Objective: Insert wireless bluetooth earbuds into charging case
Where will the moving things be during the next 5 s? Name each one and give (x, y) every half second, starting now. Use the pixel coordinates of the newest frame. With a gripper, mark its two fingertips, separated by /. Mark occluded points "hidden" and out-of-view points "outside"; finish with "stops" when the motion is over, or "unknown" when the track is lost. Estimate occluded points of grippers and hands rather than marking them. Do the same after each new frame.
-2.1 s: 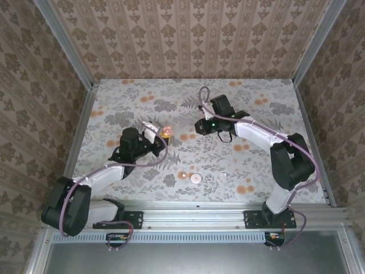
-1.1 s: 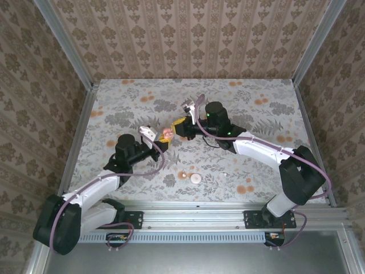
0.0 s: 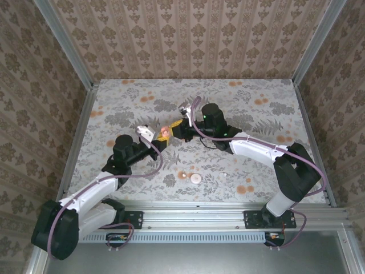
pink charging case: (165, 131) (165, 130) (165, 129) (165, 128) (165, 128) (165, 128) (165, 128) (169, 128) (175, 129) (179, 131) (180, 132)
pink earbud: (168, 129) (168, 129) (168, 130) (169, 129) (169, 129) (169, 130) (169, 129) (172, 129) (179, 130) (182, 131) (183, 132)
robot's left gripper: (166, 134)/(168, 136) (166, 133)/(168, 135) (166, 132)/(168, 134) (166, 131)/(168, 133) (166, 131)/(168, 133) (166, 132)/(168, 134) (166, 131)/(168, 133) (169, 132)/(171, 134) (176, 132)/(177, 134) (179, 133)/(181, 136) (180, 133)/(181, 137)
robot's right gripper: (169, 128)/(170, 126) (168, 129)/(170, 127) (167, 131)/(170, 127) (174, 123)/(179, 117) (173, 127)/(178, 123) (170, 130)/(175, 127) (172, 129)/(177, 126) (186, 124)/(191, 121) (194, 137)/(196, 123) (184, 142)/(182, 126) (188, 140)/(186, 127)

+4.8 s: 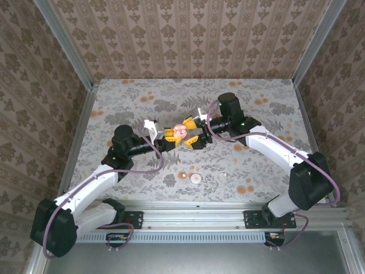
pink charging case: (180, 131) (180, 132) (181, 132) (182, 136) (181, 135) (184, 136) (187, 136) (203, 138) (213, 142) (219, 140) (222, 141)
robot's left gripper: (180, 134)/(181, 137) (180, 134)/(181, 137) (181, 135)/(182, 138) (182, 136)/(183, 139) (181, 136)/(183, 139) (182, 136)/(183, 139) (179, 130)/(184, 140) (166, 127)/(177, 136) (155, 134)/(168, 139) stops
robot's right gripper: (184, 142)/(182, 128) (192, 140)/(191, 126) (185, 140)/(183, 126) (188, 140)/(185, 129) (190, 138)/(188, 128) (184, 137)/(183, 133) (189, 136)/(189, 133) (205, 138)/(206, 136) (213, 141)/(214, 139) (219, 139)/(220, 138) (221, 140)/(223, 139)

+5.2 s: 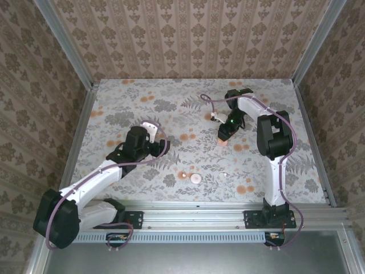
white charging case: (196, 179) (196, 179) (196, 179) (196, 179) (196, 179) (196, 179) (196, 179) (193, 175) (185, 163) (177, 151) (167, 145)
robot's left gripper: (155, 137)/(168, 140) (153, 136)/(167, 140) (149, 142)/(162, 144) (142, 154)/(156, 153) (135, 171)/(149, 169) (135, 172)/(149, 170) (135, 172)/(149, 169) (135, 172)/(149, 169) (137, 169)/(150, 167) (150, 156)/(160, 161) (155, 150)/(164, 158)
robot's right gripper: (222, 141)/(224, 138) (222, 140)/(227, 136) (220, 135)/(226, 130) (207, 146)/(216, 138) (199, 167)/(209, 158) (196, 183)/(208, 174) (190, 182)/(203, 174) (190, 183)/(201, 176) (191, 178)/(200, 174) (176, 151)/(183, 153) (163, 142)/(168, 145)

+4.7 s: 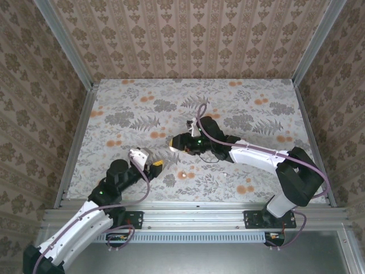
white charging case: (174, 147) (164, 147) (158, 149) (153, 150) (151, 150) (149, 150) (147, 147) (149, 147) (155, 148) (163, 151) (165, 155)
robot's left gripper: (153, 154)/(162, 160) (154, 148)/(163, 156) (152, 146)/(161, 153) (150, 145)/(160, 151) (155, 147)/(158, 150) (153, 147)/(156, 149) (148, 146)/(151, 148) (150, 147)/(153, 149) (157, 148)/(159, 150) (164, 150)/(166, 153) (170, 155)/(171, 159)
robot's right gripper: (171, 144)/(177, 147) (160, 144)/(165, 147) (155, 147)/(159, 150) (151, 149)/(156, 151) (151, 148)/(156, 151) (151, 151)/(159, 153) (158, 145)/(167, 145) (174, 139)/(183, 135) (185, 141)/(189, 130) (177, 149)/(175, 138) (171, 159)/(168, 149)

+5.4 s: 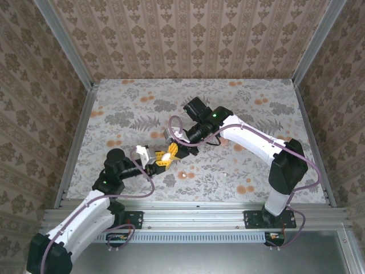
white charging case: (166, 157) (167, 158) (169, 158) (168, 157) (169, 157) (169, 156) (169, 154) (168, 152) (160, 150) (151, 149) (145, 148)
robot's left gripper: (169, 156)/(171, 160) (169, 155)/(172, 163) (171, 157)/(173, 164) (170, 156)/(173, 163) (170, 157)/(172, 160) (170, 156)/(171, 159) (169, 155)/(171, 158) (169, 156)/(170, 159) (159, 151)/(161, 153) (147, 150)/(150, 152) (145, 151)/(148, 152)
robot's right gripper: (170, 157)/(169, 155) (174, 155)/(173, 154) (173, 157)/(173, 155) (172, 156)/(172, 154) (173, 156)/(172, 154) (172, 159)/(169, 151) (173, 154)/(171, 145) (173, 142)/(172, 132) (180, 148)/(182, 137) (183, 172)/(182, 161) (185, 180)/(183, 171)

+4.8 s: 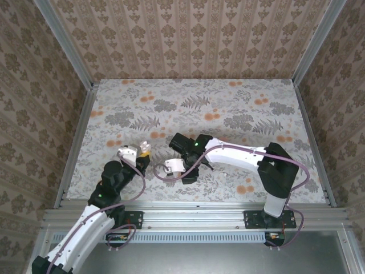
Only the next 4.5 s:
robot's right gripper: (184, 180)/(182, 170) (184, 177)/(181, 168) (186, 174)/(181, 166) (186, 176)/(181, 169) (190, 178)/(186, 172) (188, 174)/(185, 167) (182, 169)/(186, 162) (183, 168)/(190, 164) (181, 174)/(188, 169) (181, 176)/(187, 172)

